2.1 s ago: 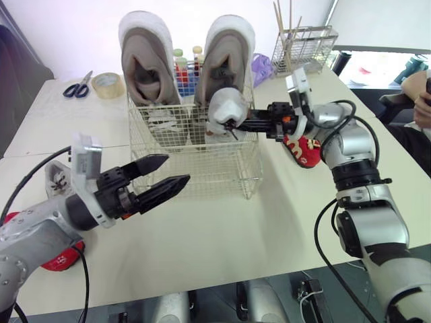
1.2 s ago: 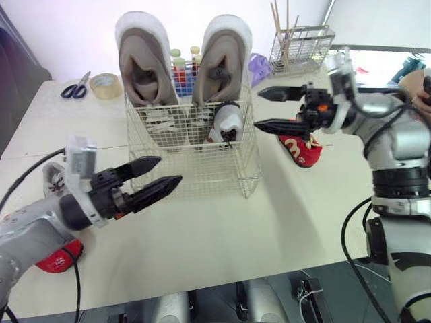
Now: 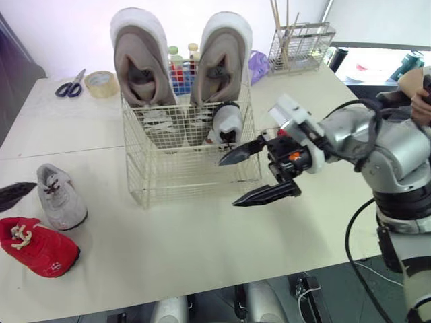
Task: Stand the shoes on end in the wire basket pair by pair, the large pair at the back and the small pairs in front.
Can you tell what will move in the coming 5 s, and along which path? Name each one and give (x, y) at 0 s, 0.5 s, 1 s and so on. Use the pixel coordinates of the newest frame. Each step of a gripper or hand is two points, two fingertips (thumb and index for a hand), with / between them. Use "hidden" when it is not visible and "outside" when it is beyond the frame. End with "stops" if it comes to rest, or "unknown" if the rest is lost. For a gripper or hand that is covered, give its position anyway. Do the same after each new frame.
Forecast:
small white shoe: (225, 127) (230, 128) (236, 129) (236, 129) (234, 129) (226, 130) (228, 129) (229, 129) (231, 128) stops
small white shoe: (61, 197) (70, 193) (80, 190) (82, 190) (83, 190) (81, 187) (48, 136) (92, 76) (137, 80) (157, 100) (163, 119)
small red shoe: (299, 143) (303, 143) hidden (311, 145) hidden (296, 146) hidden (300, 146) stops
small red shoe: (39, 247) (43, 242) (52, 235) (54, 235) (51, 236) (34, 240) (24, 248) (20, 252) (22, 249) (25, 246) (26, 246)
white wire basket: (191, 136) (196, 136) (203, 137) (204, 137) (202, 137) (194, 138) (196, 137) (198, 137) stops
left gripper: (37, 184)/(33, 186) (62, 182)/(65, 185) (73, 176)/(76, 180) (73, 179)/(77, 182) (77, 178)/(81, 182) (75, 181)/(79, 185) (36, 132)/(42, 138) (71, 66)/(83, 73) (115, 72)/(127, 78) (137, 97)/(148, 103) (145, 116)/(155, 122)
right gripper: (218, 164)/(232, 204) (230, 158)/(239, 199) (232, 149)/(238, 193) (235, 166)/(238, 206) (234, 164)/(234, 203) (234, 160)/(232, 198) (233, 155)/(231, 192) (240, 140)/(238, 174) (250, 132)/(248, 166) (256, 129)/(253, 163) (260, 130)/(256, 163)
human hand: (420, 90)/(430, 99) (426, 94)/(430, 103) outside outside outside (423, 91)/(430, 100) (422, 94)/(430, 104) (422, 96)/(430, 106) (425, 98)/(430, 107) (428, 99)/(430, 108) (428, 99)/(430, 109)

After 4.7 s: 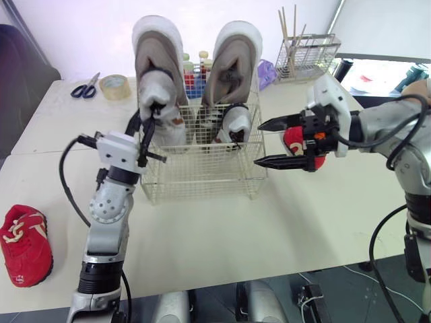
small white shoe: (234, 128) (232, 129) (233, 129) (234, 128) (232, 128) (230, 128) (228, 128) (223, 127) (218, 127) (222, 127) (222, 127)
small white shoe: (162, 109) (163, 125) (166, 130) (168, 132) (166, 132) (163, 133) (161, 133) (155, 133) (150, 134) (152, 132) (152, 132)
small red shoe: (304, 146) (302, 146) (303, 146) (305, 146) (305, 147) (303, 146) (301, 145) (314, 119) (332, 76) (258, 157) (234, 192)
small red shoe: (26, 246) (26, 247) (27, 246) (28, 246) (27, 247) (25, 248) (24, 250) (20, 256) (15, 260) (16, 257) (16, 256)
white wire basket: (202, 137) (200, 137) (202, 137) (202, 137) (200, 137) (197, 137) (195, 137) (190, 137) stops
left gripper: (143, 108)/(154, 114) (147, 121)/(156, 128) (132, 128)/(163, 142) (121, 135)/(153, 149) (136, 138)/(167, 158) (185, 165)/(209, 192) (199, 187)/(219, 221) (187, 185)/(208, 213) (168, 163)/(186, 183) (163, 161)/(169, 183) (192, 182)/(195, 218)
right gripper: (257, 128)/(253, 161) (262, 131)/(258, 164) (261, 133)/(255, 165) (263, 126)/(255, 155) (306, 124)/(287, 141) (349, 148)/(319, 155) (325, 159)/(299, 161) (332, 131)/(309, 134) (354, 87)/(333, 101) (271, 129)/(296, 156) (238, 149)/(279, 175)
human hand: (429, 100)/(430, 109) (428, 99)/(430, 108) (428, 100)/(430, 109) (428, 100)/(430, 109) (428, 99)/(430, 108) (426, 97)/(430, 107) (423, 95)/(430, 108) (420, 92)/(430, 110) outside outside outside

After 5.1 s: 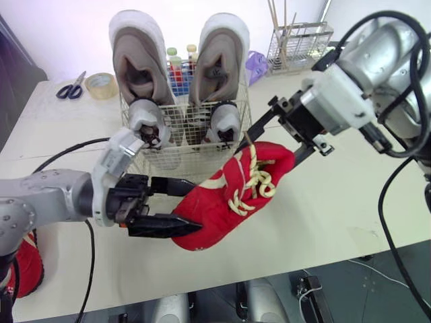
small white shoe: (222, 127) (226, 127) (229, 128) (231, 128) hidden hidden (227, 128) (224, 126) stops
small white shoe: (152, 132) (156, 131) (159, 130) (162, 129) (161, 129) (159, 130) (157, 131) stops
small red shoe: (232, 195) (224, 168) (215, 142) (210, 129) (213, 138) (224, 134) (241, 118) (228, 151) (222, 155) (212, 158) (201, 163)
small red shoe: (16, 256) (20, 252) (23, 248) (25, 246) (24, 246) (22, 248) (18, 252) (16, 255) stops
white wire basket: (187, 136) (192, 135) (196, 135) (199, 135) (198, 135) (196, 135) (193, 135) stops
left gripper: (199, 186)/(203, 226) (195, 177)/(202, 202) (191, 167)/(201, 177) (189, 162)/(202, 164) (191, 164)/(204, 172) (180, 168)/(193, 187) (160, 173)/(169, 198) (158, 172)/(168, 195) (156, 173)/(167, 194) (155, 175)/(165, 195) (153, 175)/(164, 195)
right gripper: (234, 152)/(276, 176) (237, 138)/(261, 157) (240, 124)/(247, 139) (239, 117)/(233, 127) (236, 123)/(227, 130) (246, 118)/(238, 126) (261, 104)/(254, 116) (243, 137)/(239, 153) (239, 139)/(236, 168) (244, 138)/(243, 169) (240, 136)/(238, 164)
human hand: outside outside outside (428, 97)/(430, 107) (428, 96)/(430, 106) (427, 94)/(430, 105) (425, 92)/(430, 104) (422, 88)/(430, 104) stops

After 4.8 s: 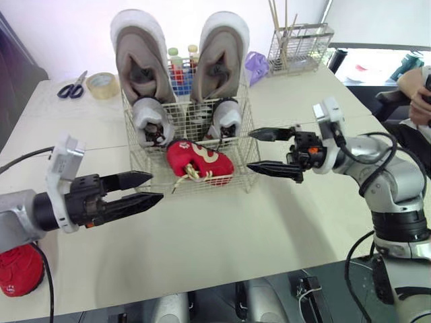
small white shoe: (224, 123) (225, 123) (226, 123) (228, 123) (232, 122) stops
small white shoe: (156, 130) (156, 130) (157, 130) (159, 130) (163, 130) (164, 130) (162, 131) (160, 131) stops
small red shoe: (200, 163) (201, 163) (203, 163) (211, 161) (224, 156) (233, 153) stops
small red shoe: (16, 255) (17, 255) (17, 254) (18, 254) (18, 253) (18, 253) (15, 256) (13, 258) (10, 261) (8, 264) (12, 262)
left gripper: (154, 176)/(164, 196) (153, 174)/(164, 193) (152, 172)/(165, 191) (155, 169)/(168, 188) (161, 167)/(173, 184) (165, 164)/(176, 181) (162, 162)/(174, 179) (158, 161)/(170, 177) outside outside (10, 254)/(18, 255)
right gripper: (247, 134)/(246, 166) (229, 139)/(227, 162) (212, 145)/(208, 158) (216, 145)/(211, 154) (236, 141)/(229, 150) (255, 140)/(241, 150) (266, 144)/(247, 160) (262, 158)/(251, 182) (245, 178)/(249, 209) (229, 197)/(247, 236) (224, 203)/(243, 246)
human hand: (422, 89)/(430, 105) (422, 89)/(430, 105) (422, 90)/(430, 106) (423, 91)/(430, 105) (425, 92)/(430, 105) (423, 91)/(430, 106) (418, 88)/(430, 108) (415, 87)/(428, 108) stops

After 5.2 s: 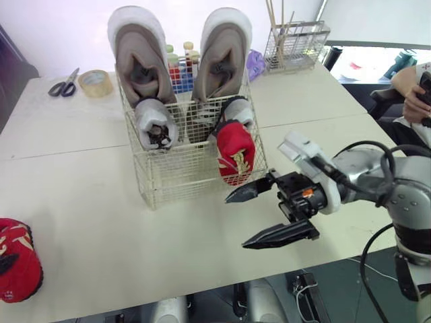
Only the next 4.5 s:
small white shoe: (158, 131) (158, 131) (162, 131) hidden hidden (165, 130) (168, 131) stops
small red shoe: (15, 260) (32, 256) (74, 128) (130, 111) (165, 108) (172, 122) (180, 135) (181, 148) (178, 159) (184, 165)
left gripper: (10, 254)/(18, 255) (22, 256)/(29, 259) (59, 131)/(69, 137) (110, 116)/(121, 123) (143, 114)/(154, 121) (150, 129)/(160, 136) (158, 140)/(167, 151) (161, 151)/(169, 163) (147, 157)/(170, 176) (129, 170)/(158, 185)
right gripper: (225, 201)/(242, 246) (222, 197)/(235, 242) (224, 124)/(238, 149) (226, 112)/(237, 133) (234, 112)/(242, 129) (246, 138)/(255, 158) (249, 161)/(260, 185) (250, 171)/(259, 195) (247, 177)/(255, 203) (244, 180)/(251, 205)
human hand: (417, 87)/(430, 108) (416, 87)/(429, 108) (419, 89)/(430, 108) outside outside (420, 94)/(430, 112) stops

